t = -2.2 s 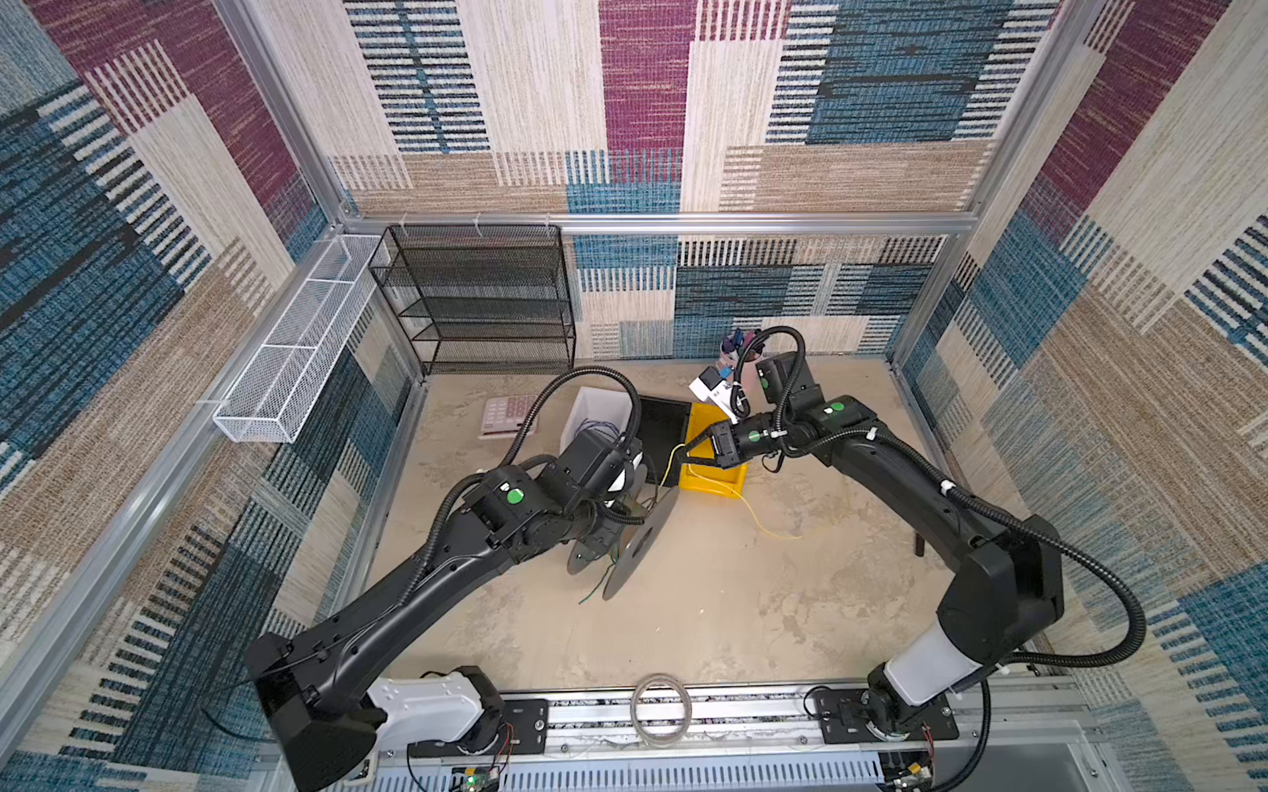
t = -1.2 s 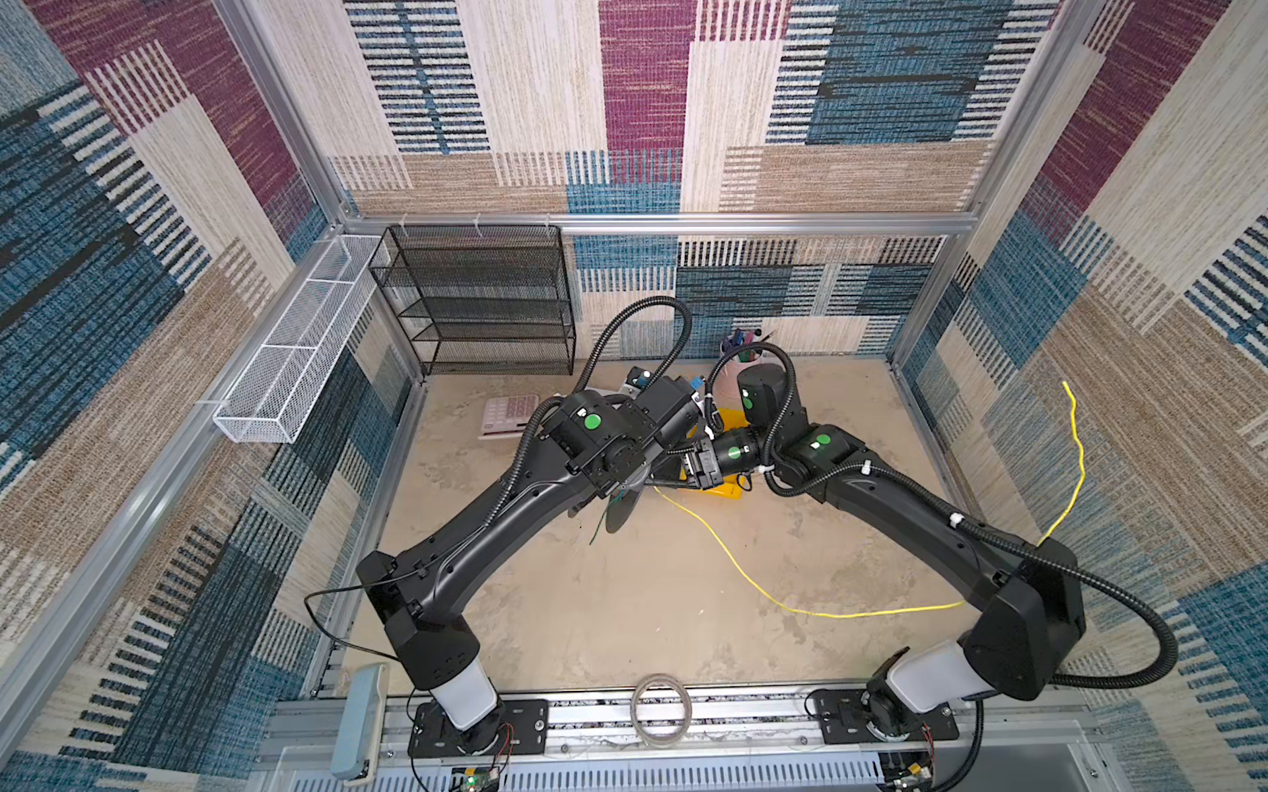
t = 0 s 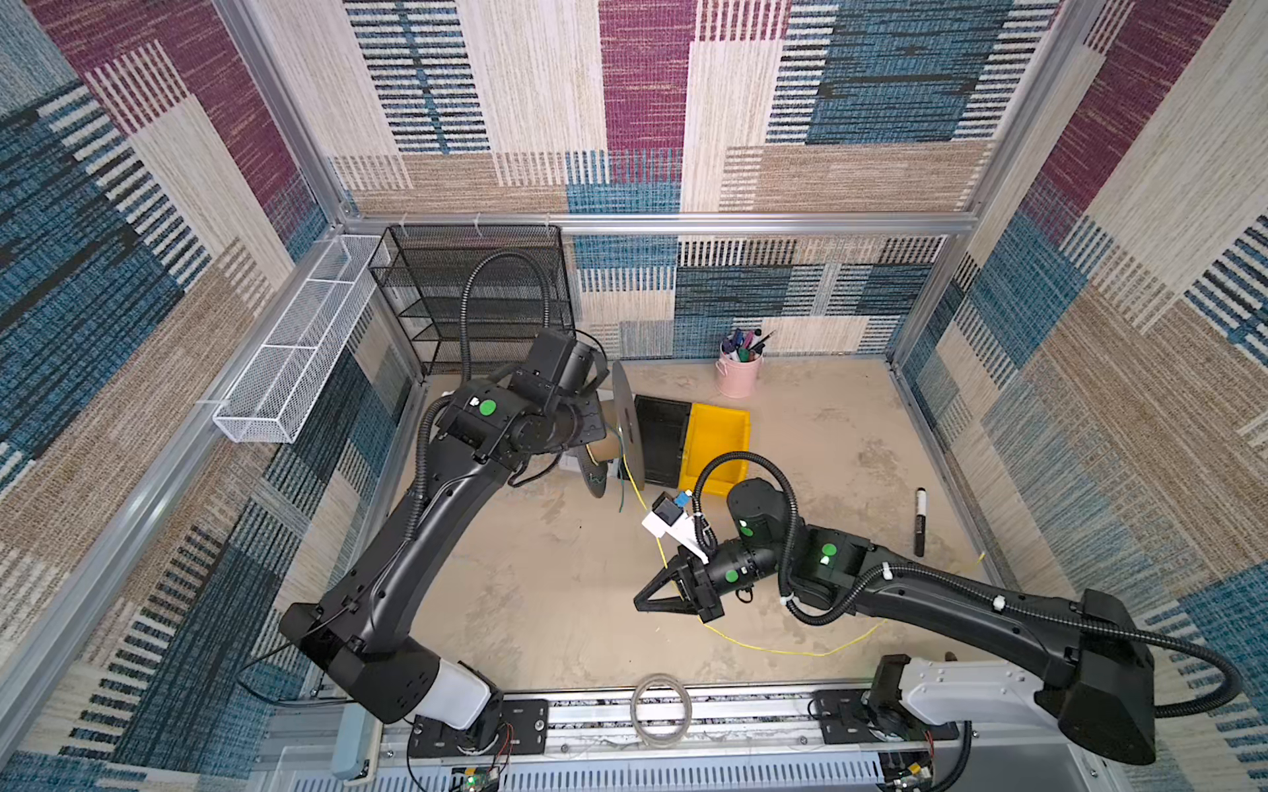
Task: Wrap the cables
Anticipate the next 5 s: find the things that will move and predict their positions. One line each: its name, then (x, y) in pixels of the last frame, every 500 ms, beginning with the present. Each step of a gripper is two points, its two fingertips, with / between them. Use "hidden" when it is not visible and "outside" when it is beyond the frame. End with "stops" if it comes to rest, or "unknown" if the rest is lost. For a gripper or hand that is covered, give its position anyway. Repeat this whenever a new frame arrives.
grey cable spool: (610, 434) (610, 434) (599, 409) (596, 452) (599, 507) (602, 489) (623, 445) (630, 420) (624, 400) (636, 426) (647, 508)
thin yellow cable: (707, 624) (673, 552) (679, 552) (719, 538) (731, 487) (695, 453) (678, 476) (670, 509) (654, 507) (684, 485) (688, 480)
robot's left gripper: (581, 420)/(583, 419) (576, 437)/(577, 436) (563, 407)/(564, 406) (549, 424)/(550, 423) (570, 511)/(572, 512) (592, 459)/(595, 460) (608, 418)/(611, 418) (602, 411)/(604, 411) (591, 393)/(593, 392) (595, 415)/(597, 415) (628, 510)/(629, 511)
robot's right gripper: (636, 608)/(636, 607) (658, 592)/(658, 592) (672, 624)/(674, 620) (702, 536)/(702, 535) (678, 456)/(678, 456) (645, 460)/(645, 460) (652, 530)/(652, 529) (648, 568)/(648, 567) (653, 607)/(653, 607) (701, 527)/(702, 527) (697, 480)/(697, 480)

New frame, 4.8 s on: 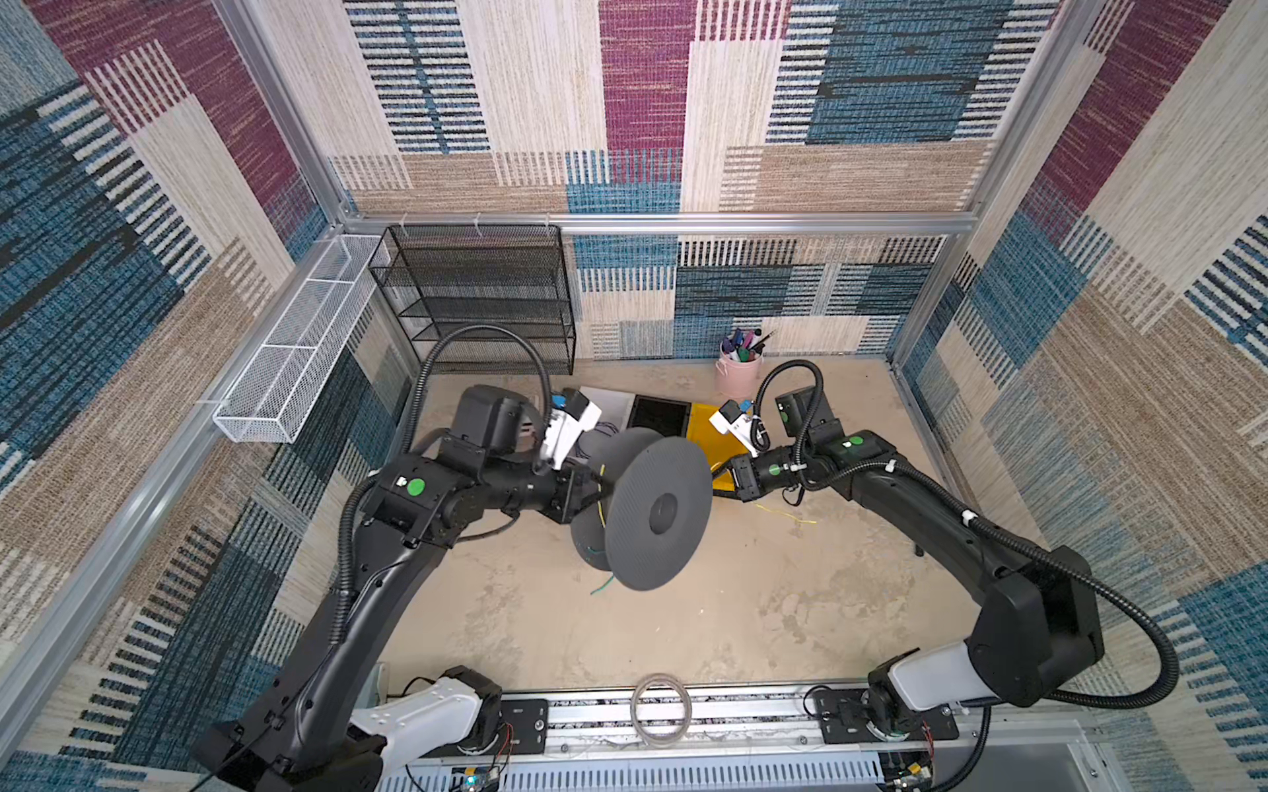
grey cable spool: (642, 509) (656, 507) (634, 491) (629, 483) (628, 478) (628, 470) (626, 467) (623, 463) (627, 468) (635, 484) (639, 492)
thin yellow cable: (684, 479) (693, 481) (697, 471) (691, 463) (688, 460) (683, 453) (677, 446) (666, 460) (654, 495) (634, 559) (634, 565)
robot's left gripper: (611, 490)/(613, 490) (622, 495)/(623, 497) (608, 486)/(609, 488) (596, 481)/(598, 483) (594, 474)/(596, 476) (589, 466)/(591, 468) (590, 465)/(592, 467) (585, 461)/(587, 463) (597, 464)/(599, 466) (603, 481)/(606, 483) (607, 489)/(609, 491)
robot's right gripper: (700, 487)/(700, 487) (702, 484)/(703, 484) (701, 499)/(702, 499) (709, 497)/(713, 497) (712, 505)/(713, 505) (714, 518)/(715, 520) (710, 509)/(711, 511) (701, 521)/(701, 522) (713, 486)/(719, 485) (706, 556)/(716, 557) (698, 558)/(702, 561)

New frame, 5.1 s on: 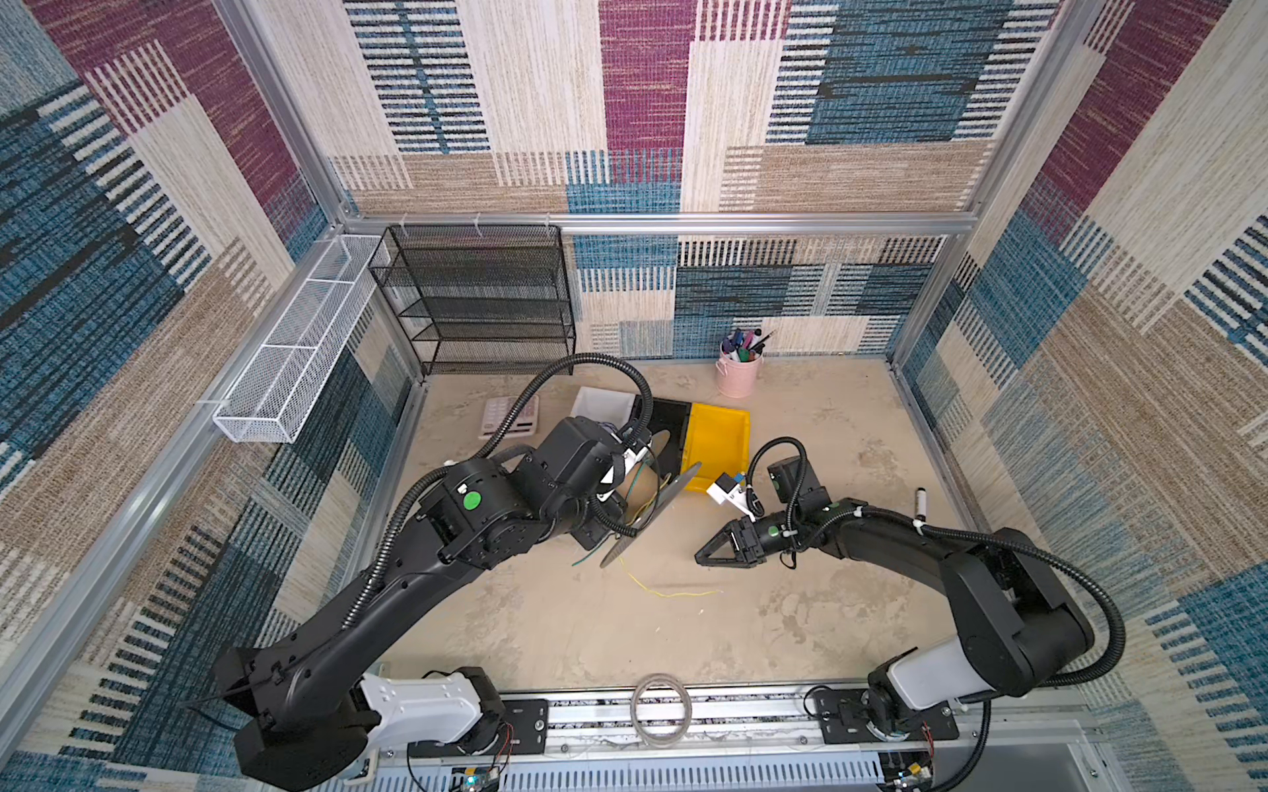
grey cable spool: (640, 493) (638, 493) (638, 493) (638, 493) (638, 493) (638, 494) (638, 495) (637, 496) (635, 498) (653, 453) (657, 426)
thin yellow cable: (634, 566) (630, 568) (630, 569) (630, 570) (630, 570) (632, 565) (636, 556) (643, 525) (651, 478) (658, 458) (652, 457)
robot's left gripper: (607, 491)/(609, 493) (605, 491)/(607, 493) (606, 491)/(608, 493) (606, 492)/(608, 494) (606, 492)/(608, 494) (608, 492)/(610, 494) (607, 493)/(609, 495) (602, 510)/(604, 512) (621, 500)/(623, 502) (630, 458)/(633, 458) (626, 439)/(628, 438)
robot's right gripper: (696, 559)/(700, 562) (699, 573)/(705, 575) (698, 581)/(702, 582) (696, 590)/(701, 590) (695, 591)/(702, 592) (695, 599)/(698, 599) (695, 597)/(696, 597) (711, 483)/(711, 483) (672, 406)/(673, 406) (666, 485)/(666, 484) (678, 530)/(679, 530)

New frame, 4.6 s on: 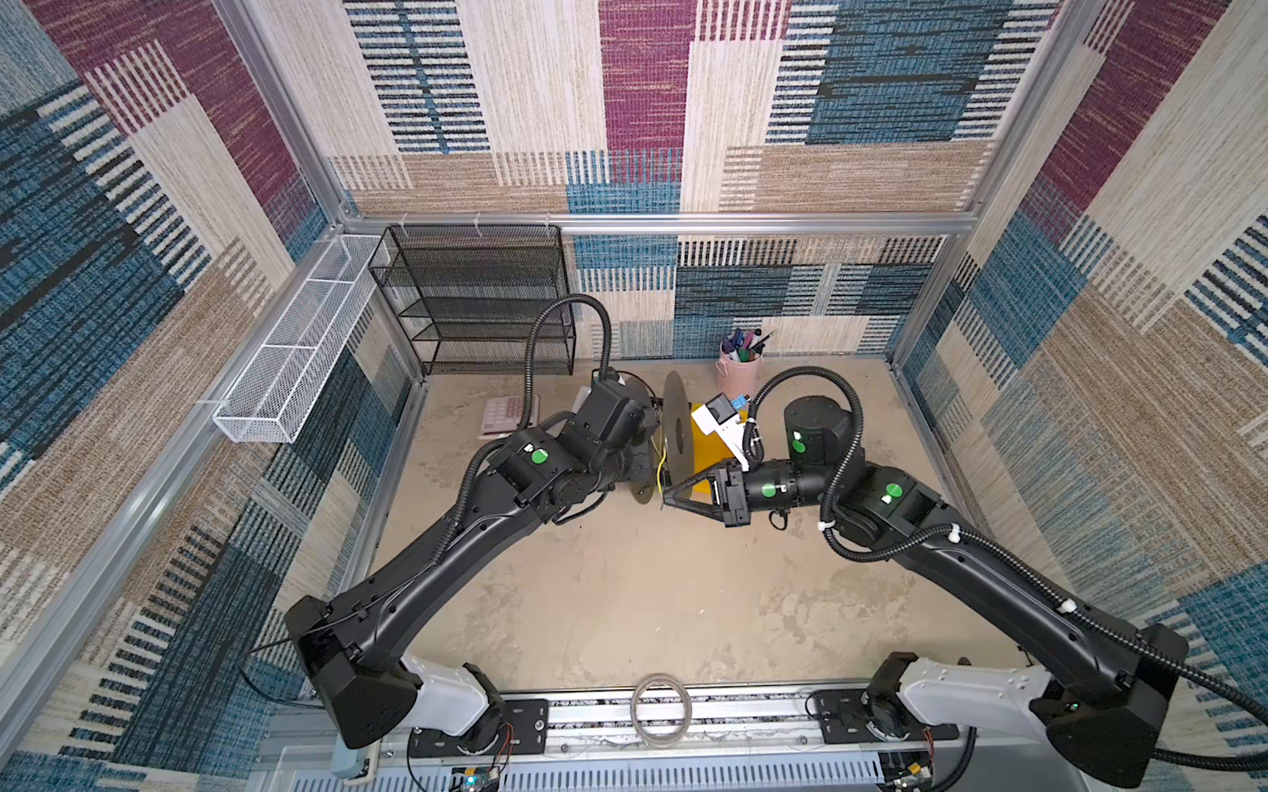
grey cable spool: (660, 438) (657, 423) (665, 416) (680, 415) (694, 425) (704, 414) (679, 396) (656, 418) (673, 500) (679, 523) (680, 525)
thin yellow cable: (660, 457) (650, 457) (659, 448) (680, 436) (694, 439) (704, 432) (677, 419) (651, 443) (668, 514) (675, 532) (680, 531)
robot's left gripper: (633, 448)/(635, 447) (623, 433)/(625, 432) (623, 435)/(623, 434) (636, 440)/(636, 439) (657, 449)/(658, 448) (683, 452)/(683, 451) (658, 433)/(659, 432) (625, 429)/(626, 428) (652, 533)/(653, 532) (652, 548)/(654, 547) (608, 565)/(628, 558)
robot's right gripper: (664, 500)/(664, 500) (687, 522)/(687, 522) (727, 471)/(727, 470) (747, 446)/(747, 446) (751, 434)/(751, 433) (743, 399)/(743, 399) (731, 426)/(741, 406) (754, 443)/(784, 416) (741, 444)/(770, 427) (724, 474)/(746, 460) (721, 476)/(743, 461)

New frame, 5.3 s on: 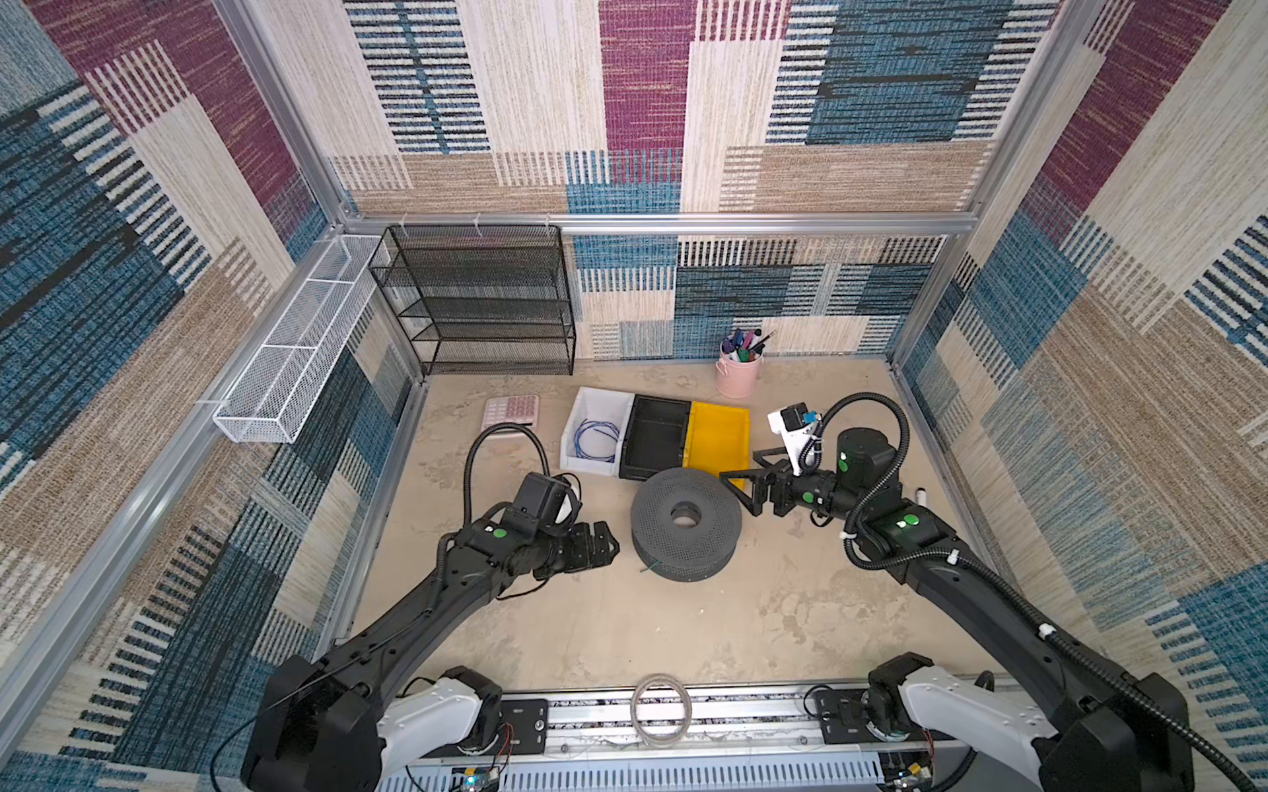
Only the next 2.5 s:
robot's left gripper: (573, 559)/(617, 548) (507, 474)/(560, 469) (473, 504)/(525, 499) (477, 485)/(526, 482) stops
robot's right gripper: (722, 475)/(753, 456) (787, 408)/(838, 399) (841, 465)/(896, 471) (830, 477)/(881, 481) (821, 459)/(871, 460) (813, 459)/(862, 456)

